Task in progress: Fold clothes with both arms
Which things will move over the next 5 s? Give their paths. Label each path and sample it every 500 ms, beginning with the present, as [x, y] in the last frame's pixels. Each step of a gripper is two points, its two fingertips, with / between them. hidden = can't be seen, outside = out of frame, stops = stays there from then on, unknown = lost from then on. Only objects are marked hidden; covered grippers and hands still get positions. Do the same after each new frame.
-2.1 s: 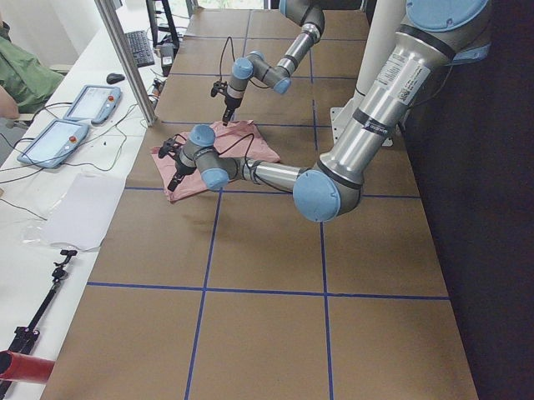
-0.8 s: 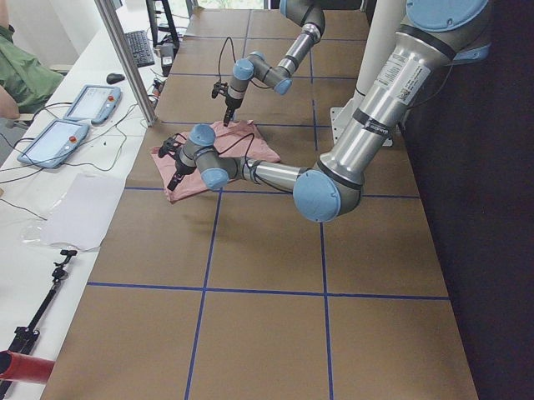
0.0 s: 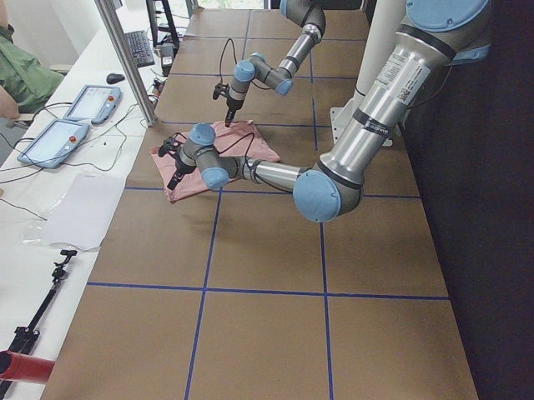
pink shirt: [212, 156] [212, 155] [217, 152] [229, 143] [242, 133] [246, 130] stops
robot's right gripper: [227, 126]/[229, 121] [227, 123]/[227, 122] [232, 117]/[232, 117] [258, 108]/[258, 107] [273, 105]/[273, 105] [275, 106]/[276, 100] [279, 110]/[278, 96] [284, 115]/[282, 101] [286, 116]/[284, 103] [286, 115]/[283, 103] [284, 111]/[281, 101]

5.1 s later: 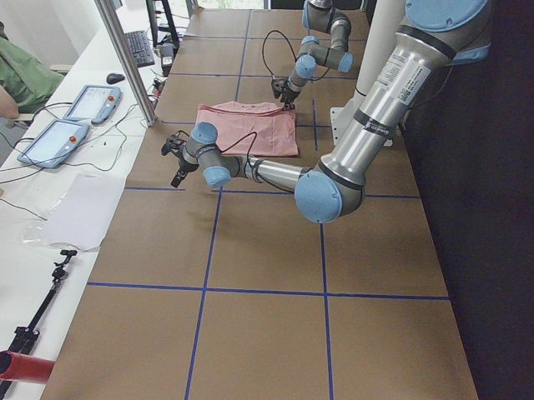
robot's left gripper: [175, 186]/[186, 170] [175, 186]/[186, 170] [175, 186]/[186, 170] [175, 186]/[187, 170] [176, 185]/[187, 170] [177, 185]/[188, 169] [177, 185]/[188, 170] [177, 185]/[188, 169] [181, 176]/[192, 160] [217, 156]/[224, 137] [270, 142]/[270, 124]
robot's right gripper: [284, 110]/[281, 101] [282, 106]/[282, 105] [282, 102]/[282, 101] [283, 102]/[281, 94] [271, 99]/[268, 85] [256, 109]/[254, 95] [256, 110]/[254, 96] [250, 100]/[246, 86] [247, 90]/[245, 77] [253, 85]/[254, 77] [259, 84]/[265, 80]

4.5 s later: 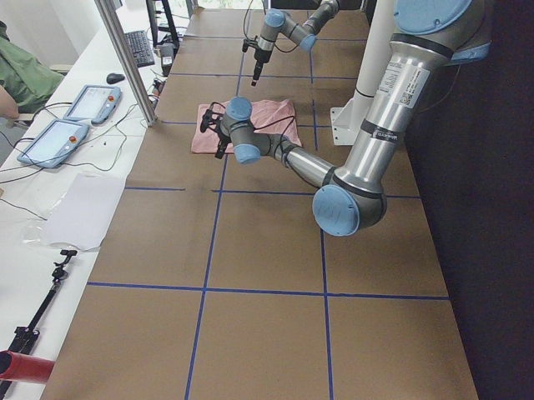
robot's left gripper: [218, 155]/[225, 137] [271, 142]/[270, 124] [293, 144]/[289, 134] [298, 149]/[294, 140] [302, 151]/[298, 142] [303, 150]/[300, 143] [303, 145]/[303, 145] [303, 146]/[301, 141] [303, 150]/[298, 139] stops
robot's right gripper: [253, 85]/[255, 77] [259, 84]/[265, 80] [260, 84]/[265, 80] stops

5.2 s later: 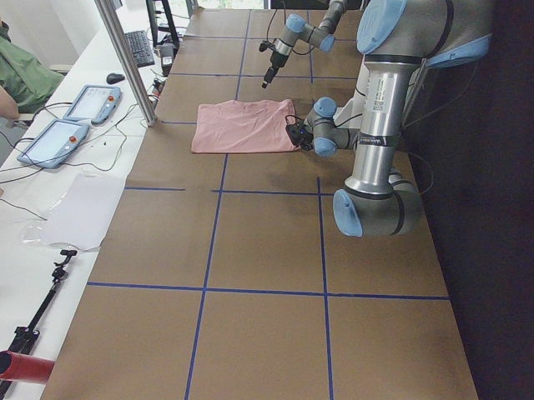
pink shirt: [246, 127] [246, 127] [246, 127] [246, 127] [246, 127] [246, 127] [246, 127] [246, 127] [252, 123] [266, 116] [268, 119]
robot's left gripper: [299, 148]/[296, 143] [297, 145]/[297, 145] [297, 144]/[297, 143] [297, 143]/[297, 143] [297, 143]/[297, 143] [297, 142]/[297, 142] [297, 142]/[297, 142] [297, 142]/[297, 141] [300, 131]/[299, 130] [314, 105]/[314, 104] [303, 103]/[303, 103]
robot's right gripper: [263, 88]/[268, 83] [267, 91]/[273, 86] [278, 101]/[286, 96] [284, 106]/[292, 101] [283, 108]/[291, 103] [282, 110]/[289, 105] [282, 110]/[288, 106] [284, 108]/[285, 108] [283, 98]/[284, 98] [297, 69]/[297, 69] [294, 77]/[294, 77]

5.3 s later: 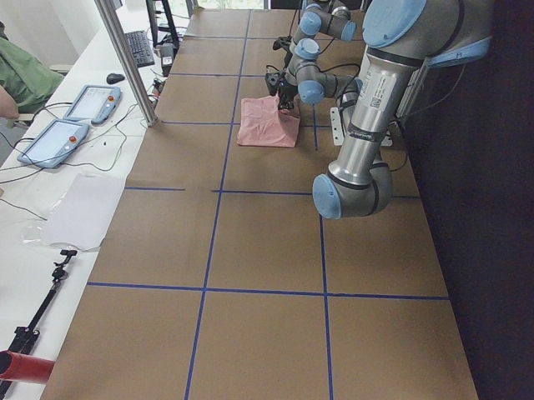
robot's left gripper: [281, 108]/[281, 108] [261, 118]/[261, 118] [255, 128]/[255, 128] [254, 131]/[254, 131] [254, 132]/[254, 132] [254, 132]/[254, 131] [255, 134]/[255, 119] stops
robot's right gripper: [281, 85]/[282, 84] [263, 94]/[264, 93] [255, 100]/[256, 99] [255, 101]/[255, 100] [255, 101]/[255, 100] [254, 101]/[256, 99] [256, 105]/[262, 95] [267, 113]/[268, 101] [267, 117]/[268, 104] [253, 115]/[254, 101] [229, 104]/[230, 90]

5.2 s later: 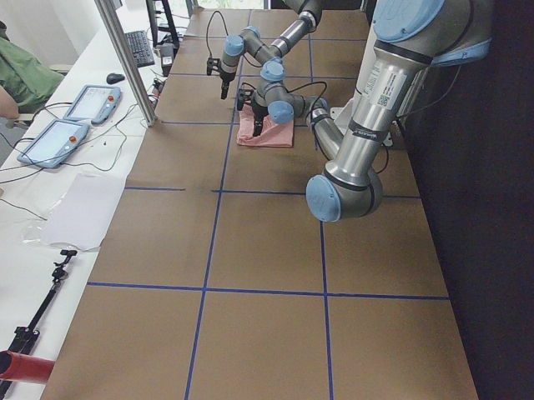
robot's left gripper: [255, 136]/[256, 119] [260, 141]/[260, 126] [267, 145]/[267, 130] [250, 147]/[250, 134] [218, 151]/[221, 138] [207, 161]/[214, 146] stops
robot's right gripper: [223, 98]/[225, 85] [219, 94]/[221, 82] [220, 93]/[221, 81] [220, 92]/[221, 81] [226, 97]/[228, 86] [244, 108]/[246, 100] [253, 107]/[255, 102] [257, 109]/[258, 105] [253, 107]/[254, 104] stops

